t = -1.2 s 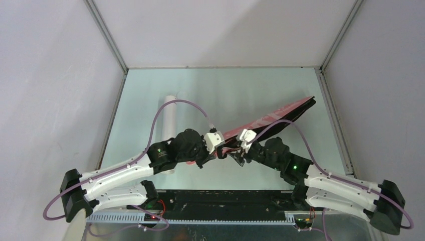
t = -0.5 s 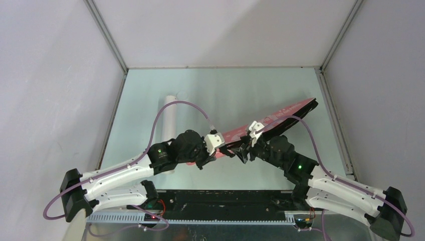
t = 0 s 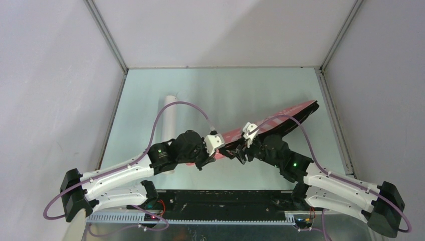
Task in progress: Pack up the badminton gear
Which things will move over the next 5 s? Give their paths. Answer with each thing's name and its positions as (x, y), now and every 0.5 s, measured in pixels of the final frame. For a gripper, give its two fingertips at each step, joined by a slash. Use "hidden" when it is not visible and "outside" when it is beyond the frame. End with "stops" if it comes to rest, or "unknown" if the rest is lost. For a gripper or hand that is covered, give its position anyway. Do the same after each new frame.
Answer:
pink racket bag: (260, 130) (260, 130) (260, 129) (258, 127) (254, 125) (252, 123) (254, 125) (256, 125) (260, 128) (258, 131) (257, 126)
robot's right gripper: (230, 151)/(238, 140) (235, 152)/(242, 141) (238, 153)/(245, 142) (234, 150)/(240, 139) (227, 149)/(233, 140) (215, 153)/(221, 143) (212, 149)/(219, 142) (220, 144)/(220, 144) (262, 130)/(262, 130) (301, 118)/(301, 118) (322, 108)/(322, 108)

